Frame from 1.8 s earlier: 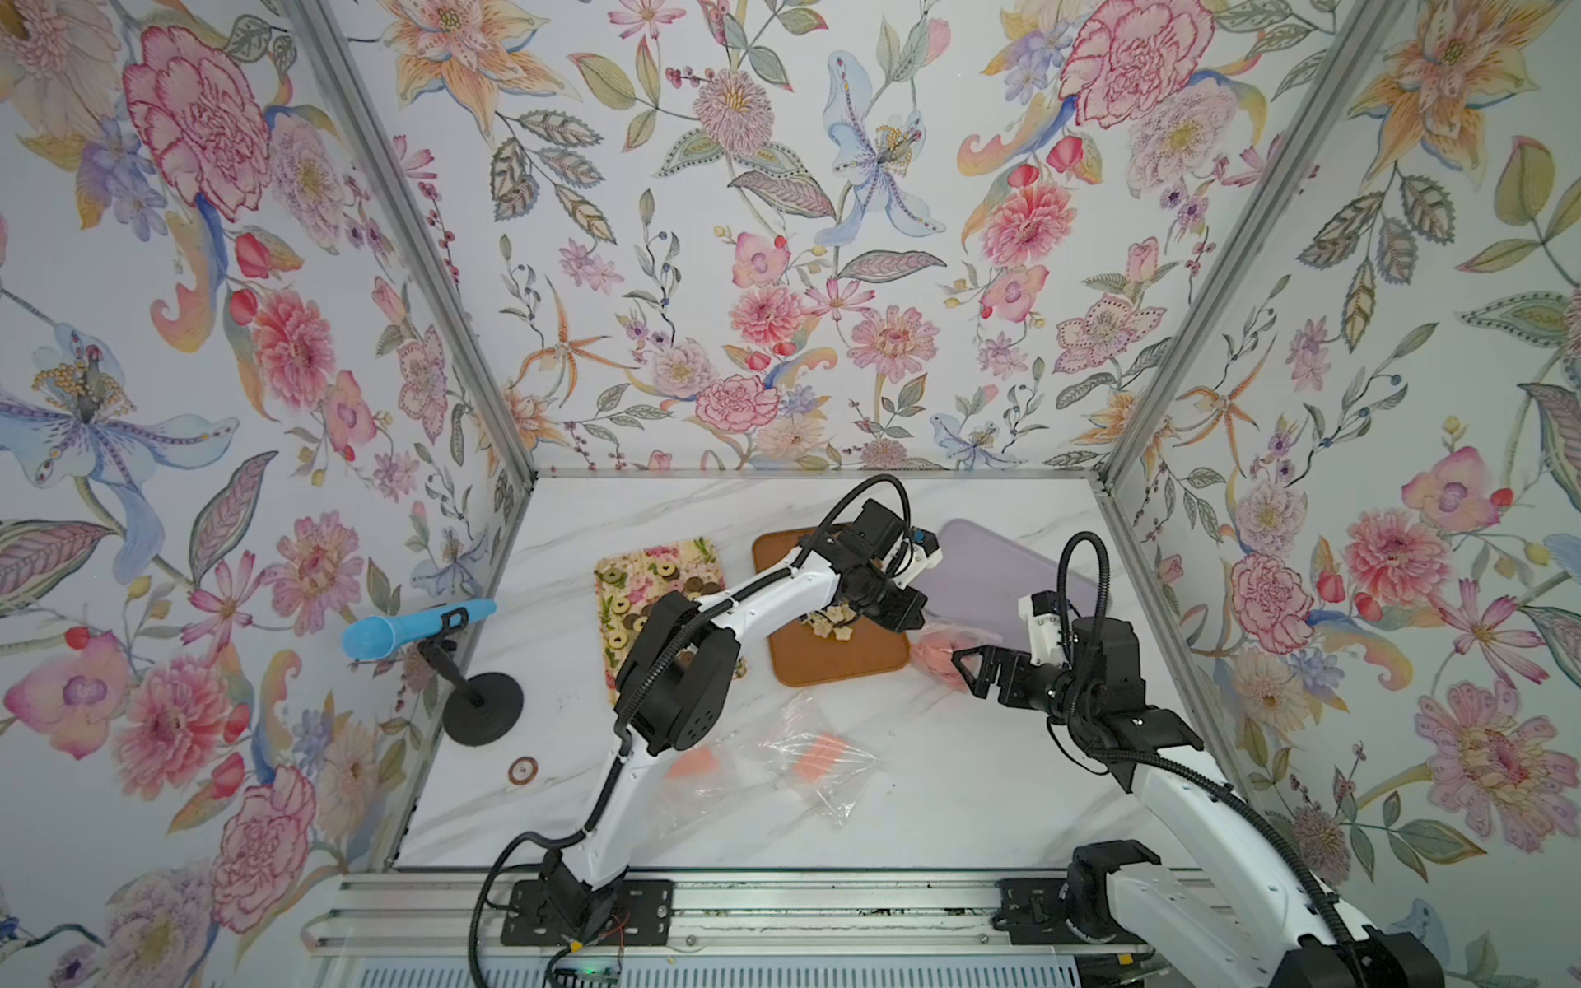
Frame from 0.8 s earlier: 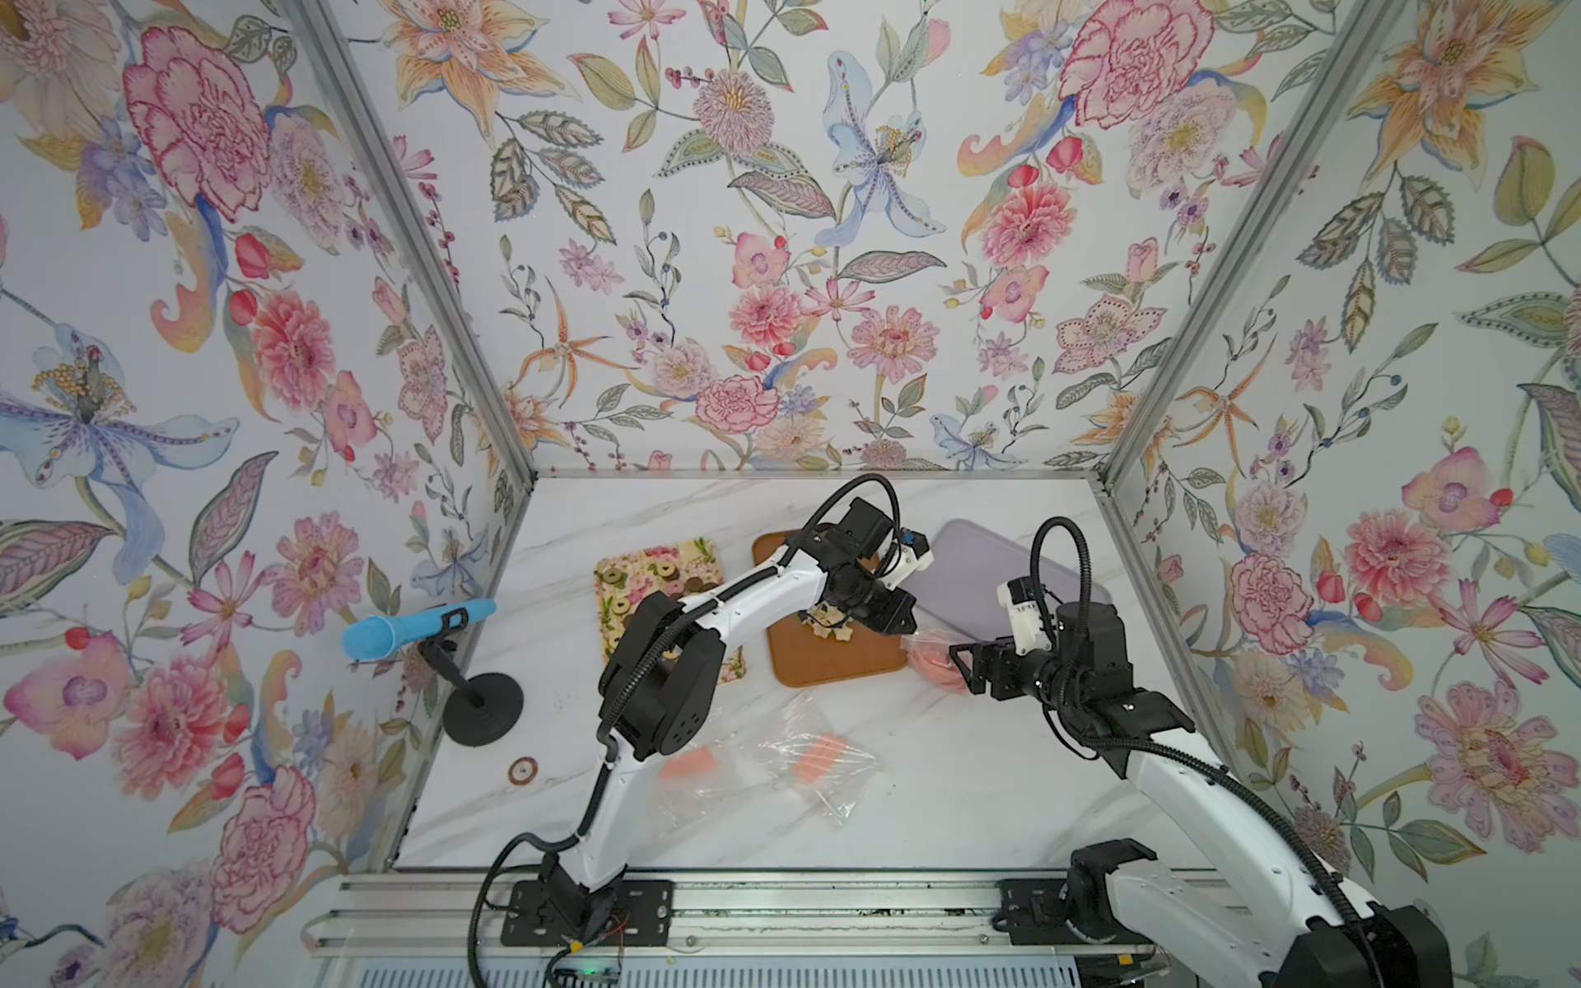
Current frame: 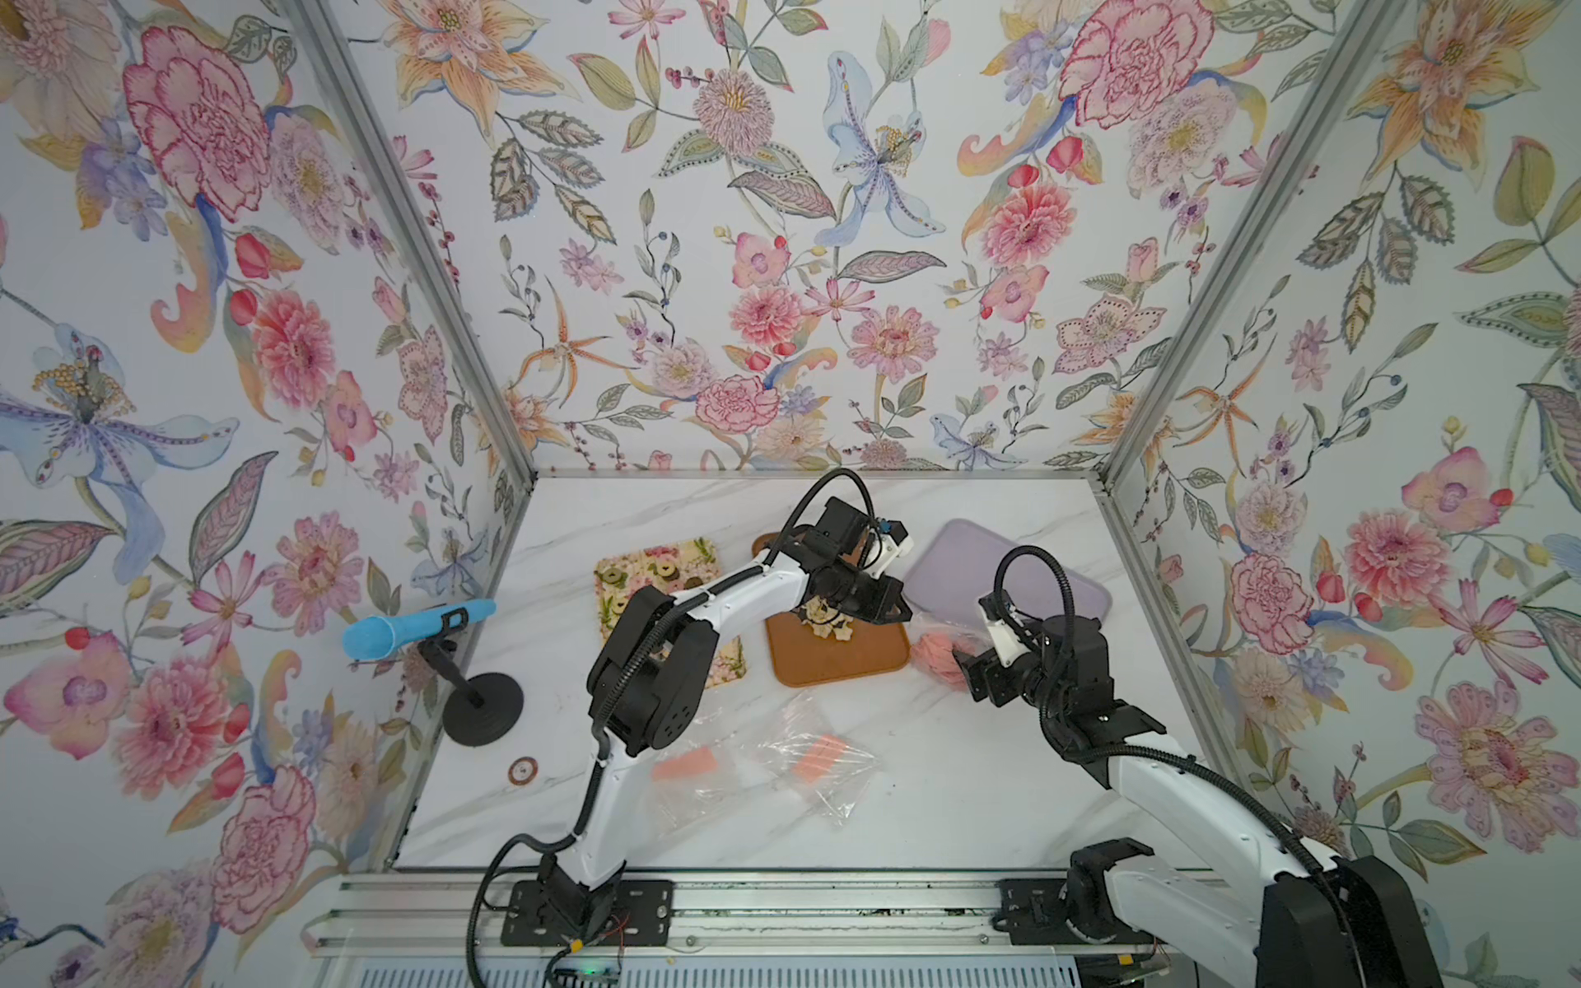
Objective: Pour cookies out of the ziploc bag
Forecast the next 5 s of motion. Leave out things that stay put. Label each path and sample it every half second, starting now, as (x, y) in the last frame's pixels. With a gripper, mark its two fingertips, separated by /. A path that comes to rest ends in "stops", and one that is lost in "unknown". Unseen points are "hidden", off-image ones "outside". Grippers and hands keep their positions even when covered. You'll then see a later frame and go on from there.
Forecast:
robot's left gripper: (910, 616)/(911, 616) (910, 610)/(911, 610) (905, 610)/(906, 610) (894, 609)/(906, 619) (906, 641)/(926, 659) (912, 621)/(934, 638) (912, 621)/(934, 638) (913, 620)/(934, 637) (913, 620)/(934, 637) (916, 623)/(932, 636) (921, 631)/(942, 649)
robot's right gripper: (954, 653)/(999, 626) (955, 637)/(986, 616) (967, 630)/(967, 630) (964, 610)/(964, 610) (959, 622)/(981, 611) (980, 614)/(1016, 606) (1002, 599)/(1037, 607) (993, 591)/(1021, 600) (994, 599)/(1000, 601) (975, 593)/(975, 593) (964, 635)/(964, 635)

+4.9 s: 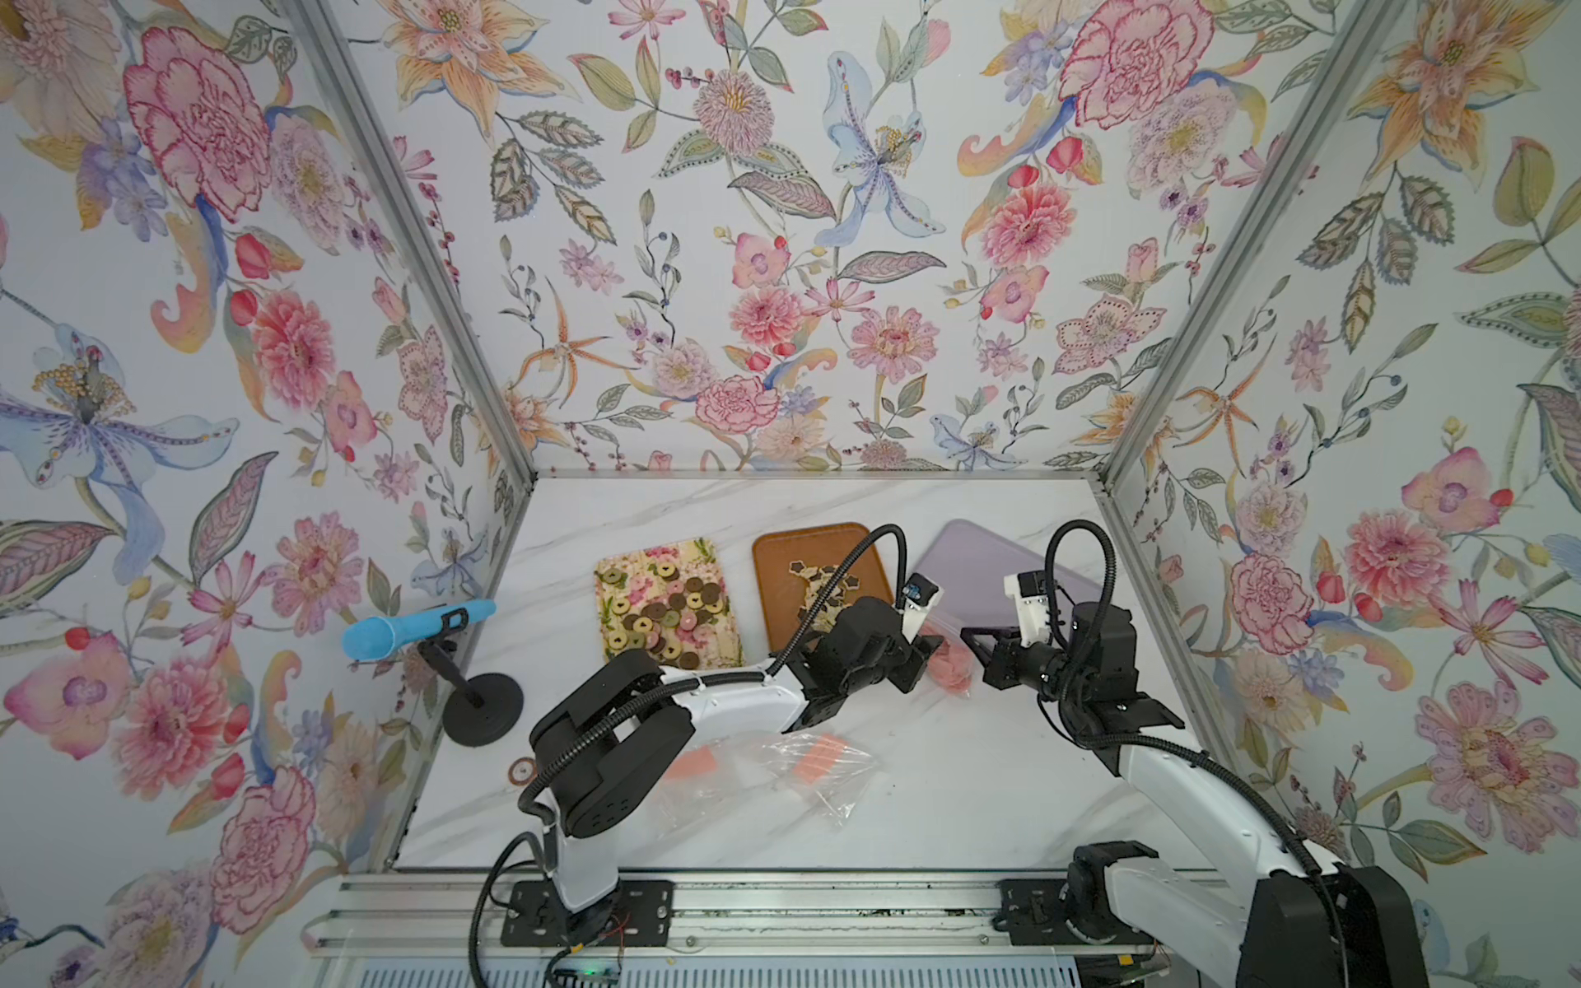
ziploc bag of pink cookies: (946, 659) (944, 659) (946, 662) (946, 663) (946, 664) (958, 651) (973, 649) (976, 650) (974, 641) (971, 630) (937, 679)
robot's left gripper: (921, 624)/(942, 641) (916, 644)/(941, 668) (928, 641)/(951, 664) (936, 638)/(951, 652) (940, 643)/(940, 644) (912, 655)/(912, 656) (916, 631)/(927, 644) (926, 621)/(945, 645) (915, 595)/(954, 646) (905, 599)/(944, 654) (895, 632)/(928, 683)
robot's right gripper: (963, 632)/(963, 632) (968, 633)/(969, 633) (967, 635)/(967, 635) (966, 636)/(966, 636) (966, 636)/(967, 636) (977, 636)/(1009, 632) (1007, 628)/(1045, 633) (1019, 625)/(1047, 642) (1008, 633)/(1008, 634) (981, 606)/(981, 606) (947, 640)/(947, 640)

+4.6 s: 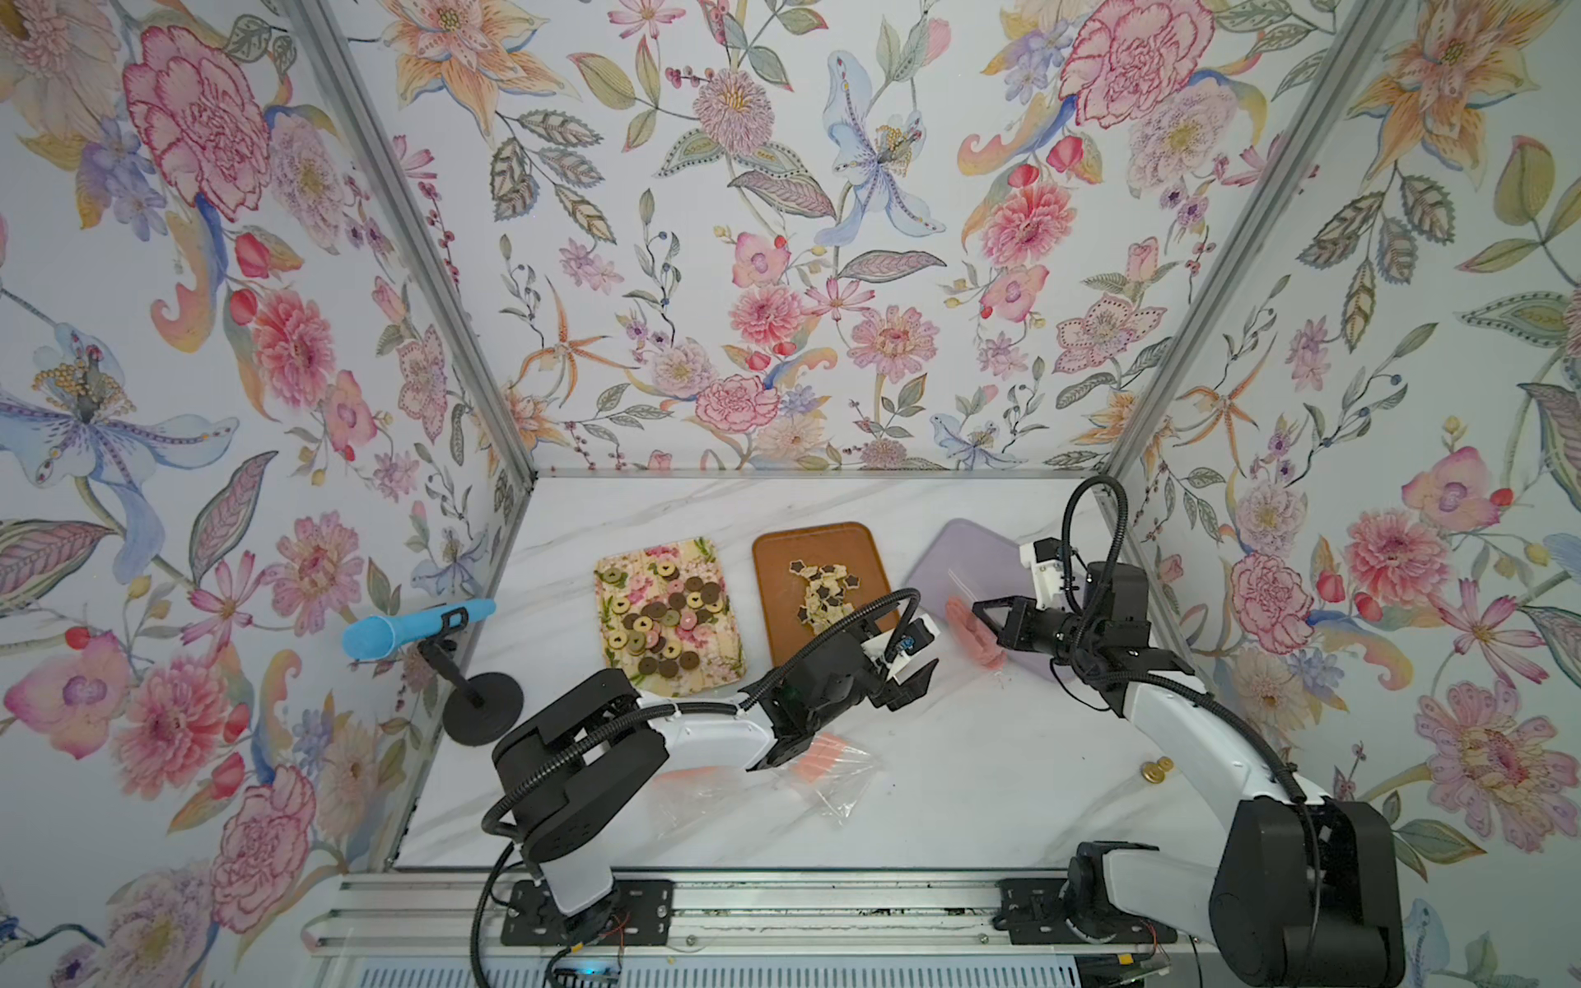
ziploc bag of pink cookies: (971, 627) (929, 692) stops
robot's left gripper: (900, 609)/(936, 661) (896, 635)/(929, 687) (900, 648)/(932, 698) (906, 648)/(937, 693) (923, 664)/(934, 679) (929, 671)/(929, 672) (923, 674)/(924, 675) (920, 670)/(925, 679) (904, 666)/(919, 691) (919, 666)/(923, 673) (920, 672)/(920, 673)
robot's right gripper: (974, 608)/(974, 608) (943, 645)/(943, 645) (928, 652)/(928, 652) (922, 655)/(923, 655) (916, 659)/(916, 659) (919, 659)/(919, 659) (932, 649)/(933, 649) (924, 663)/(924, 663) stops

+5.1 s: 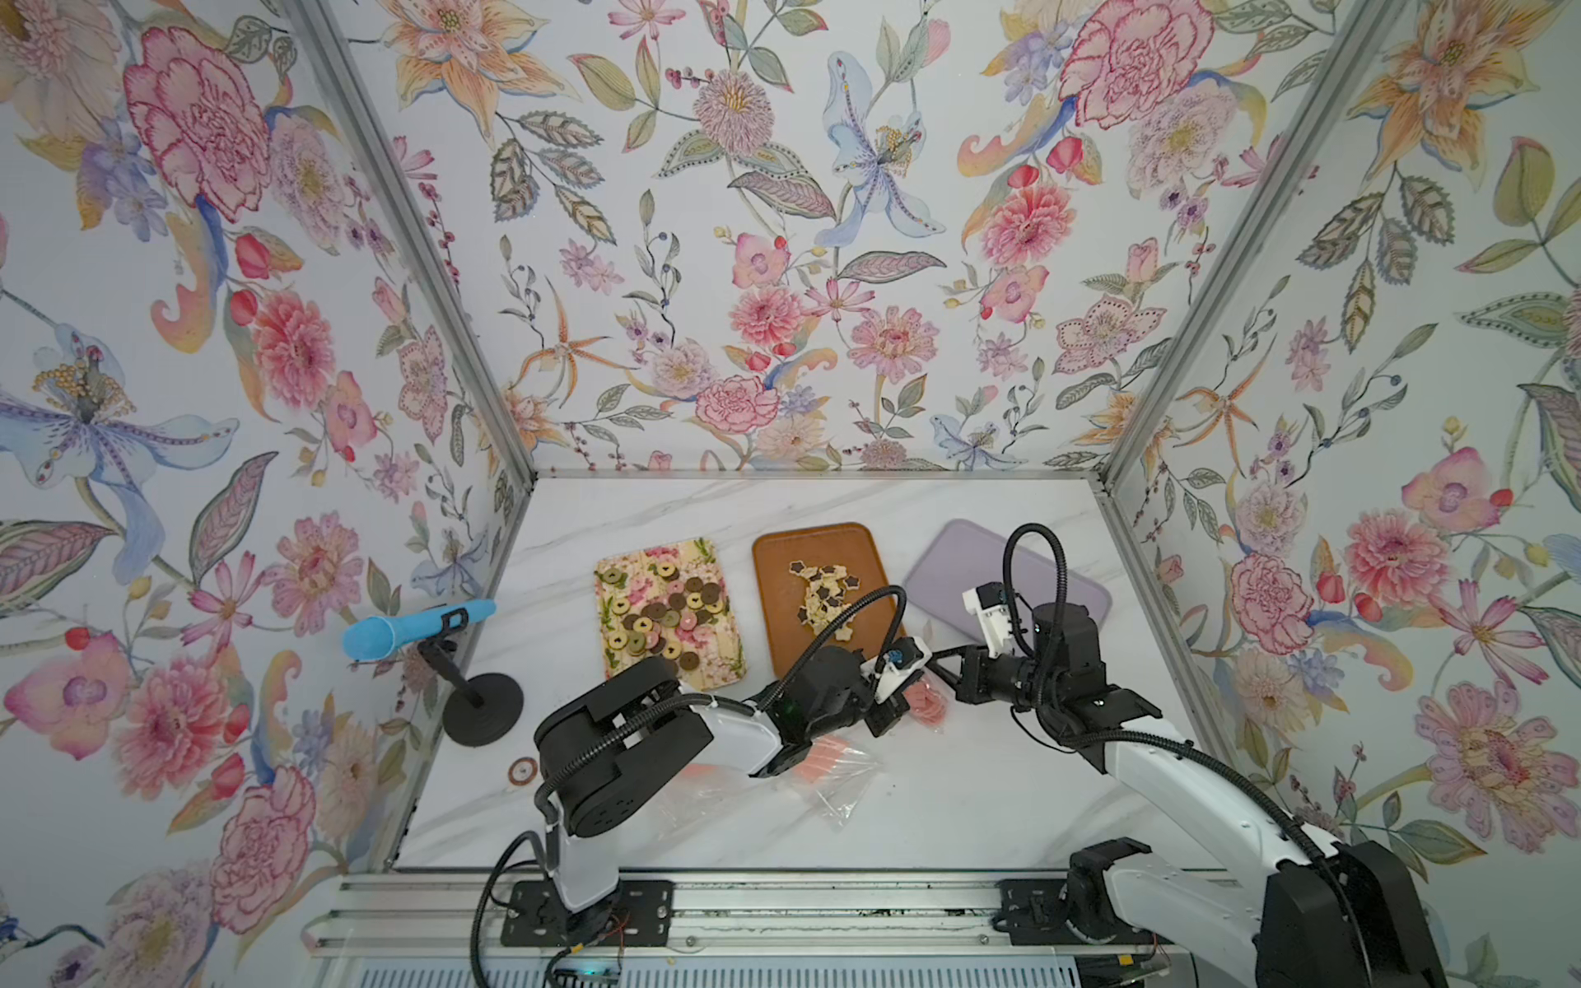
ziploc bag of pink cookies: (921, 697) (909, 698) (899, 704) (897, 704) (898, 700) (900, 697) (901, 694) (900, 692) (891, 693) stops
robot's left gripper: (919, 671)/(920, 672) (888, 695)/(889, 696) (886, 680)/(886, 681) (886, 675)/(887, 676) (886, 674)/(886, 674) (886, 677)/(887, 678) (883, 677)/(884, 677) (875, 679)/(876, 680) stops
robot's right gripper: (925, 660)/(925, 660) (944, 643)/(961, 639) (901, 681)/(912, 673) (890, 682)/(901, 673) (894, 672)/(894, 672) (910, 667)/(910, 667) (918, 667)/(918, 667) (937, 666)/(937, 666) (982, 650)/(982, 650) (919, 656)/(931, 653) (911, 672)/(922, 671)

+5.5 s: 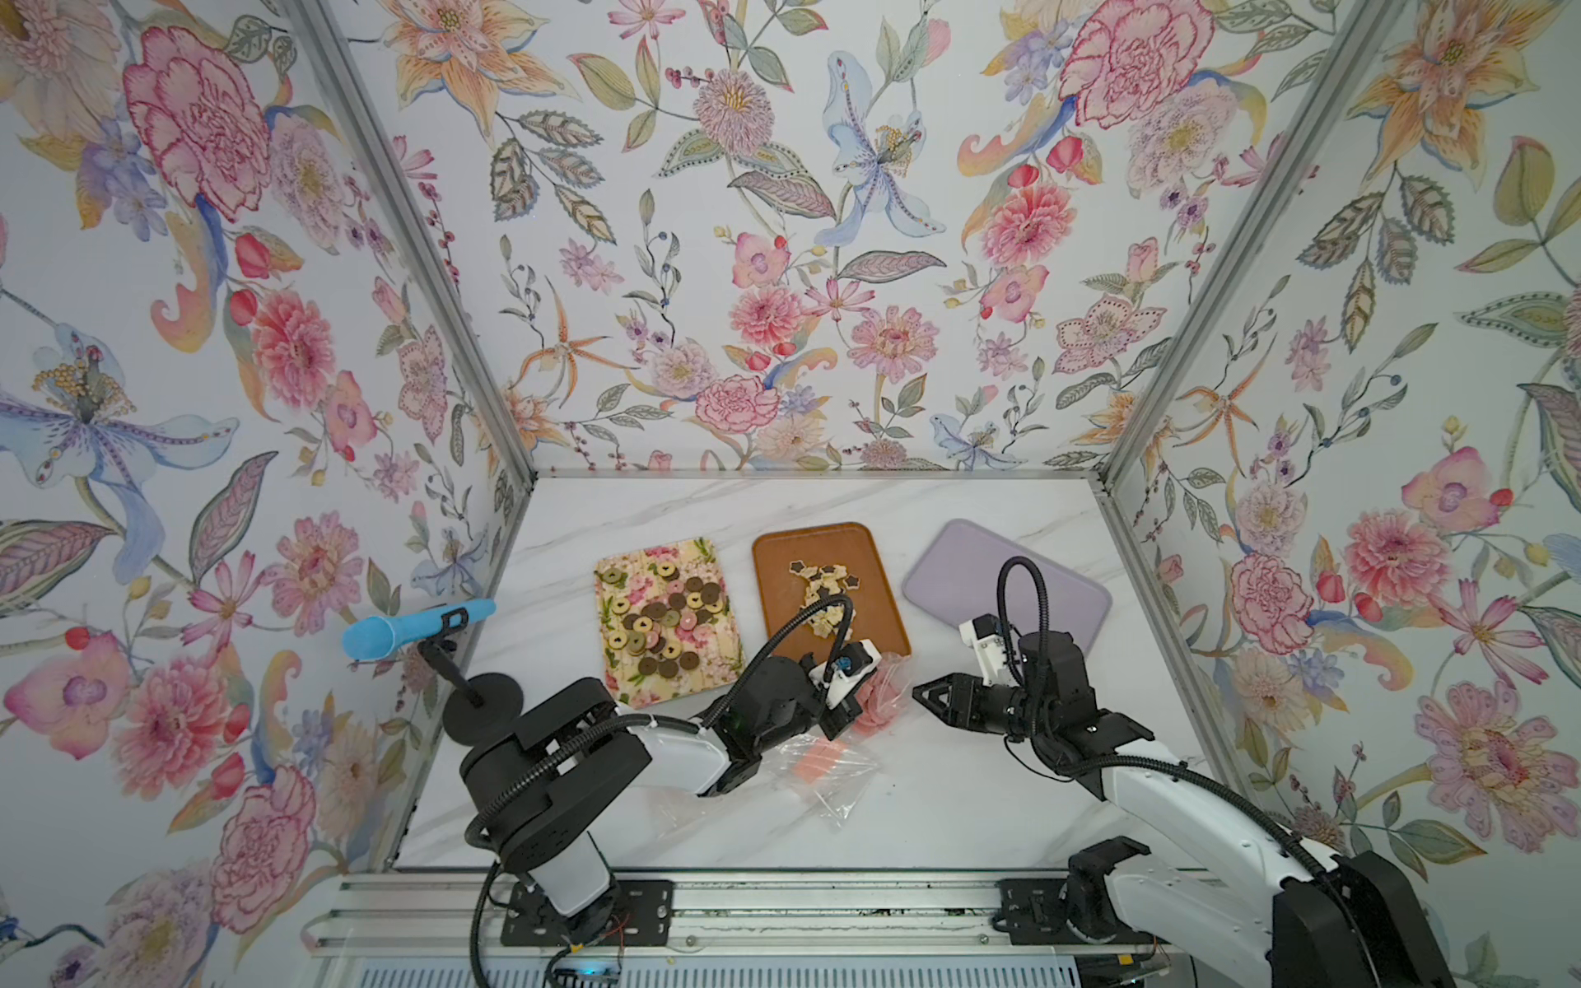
robot's left gripper: (873, 669)/(874, 670) (873, 669)/(874, 670) (873, 669)/(873, 670) (873, 669)/(873, 670) (873, 669)/(873, 670) (875, 674)/(876, 675) (884, 677)/(885, 678) (885, 677)/(886, 678) (885, 676)/(885, 677) (881, 661)/(894, 685) (882, 682)/(898, 699)
robot's right gripper: (914, 692)/(929, 695) (911, 676)/(926, 680) (900, 678)/(914, 682) (899, 662)/(912, 666) (910, 658)/(910, 658) (923, 662)/(923, 662) (939, 669)/(939, 669) (923, 655)/(936, 651) (899, 667)/(910, 665) (908, 659)/(908, 659) (950, 669)/(950, 669)

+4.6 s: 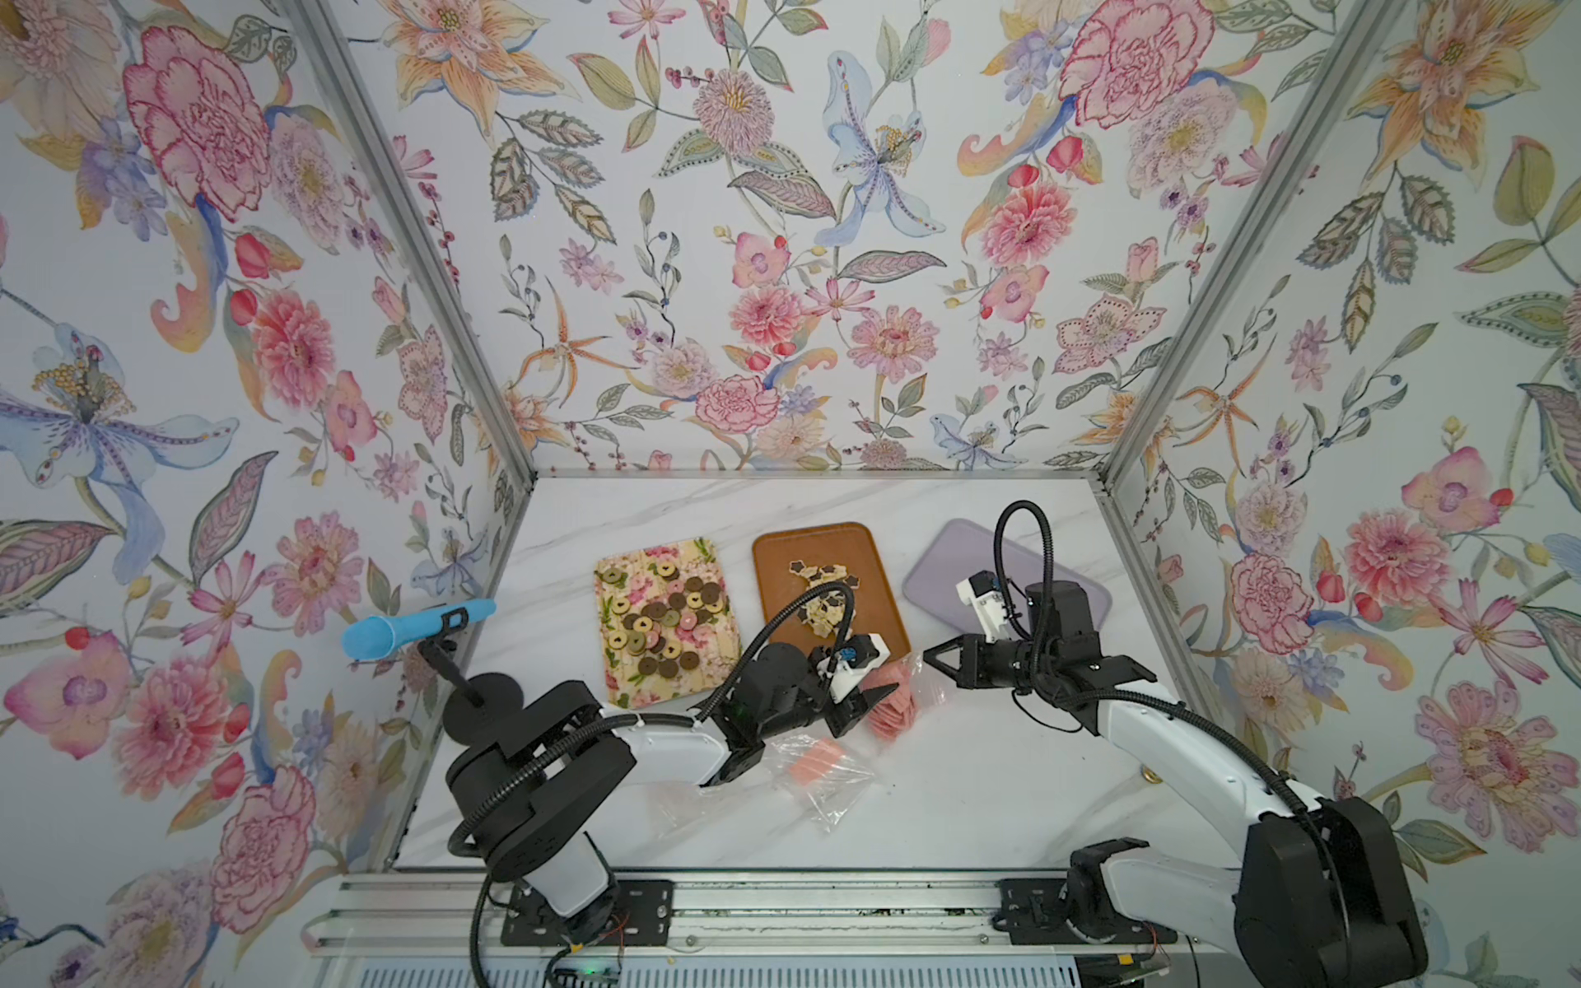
ziploc bag of pink cookies: (892, 699) (909, 699) (914, 699) (914, 699) (914, 701) (938, 664) (953, 632) (964, 604) (976, 576) (993, 585) (993, 585)
robot's left gripper: (880, 659)/(896, 686) (874, 697)/(892, 713) (875, 735)/(894, 750) (883, 739)/(899, 751) (889, 747)/(889, 748) (908, 697)/(909, 697) (952, 569)/(952, 569) (960, 549)/(960, 549) (961, 536)/(962, 536) (987, 526)/(987, 527) (990, 524)/(990, 525)
robot's right gripper: (924, 657)/(924, 657) (951, 671)/(952, 671) (953, 672)/(953, 672) (953, 673)/(953, 673) (952, 673)/(953, 673) (953, 640)/(953, 640) (977, 575)/(977, 575) (992, 576)/(992, 576) (1004, 574)/(1005, 574) (1009, 578)/(1012, 579) (1030, 577)/(1034, 579)

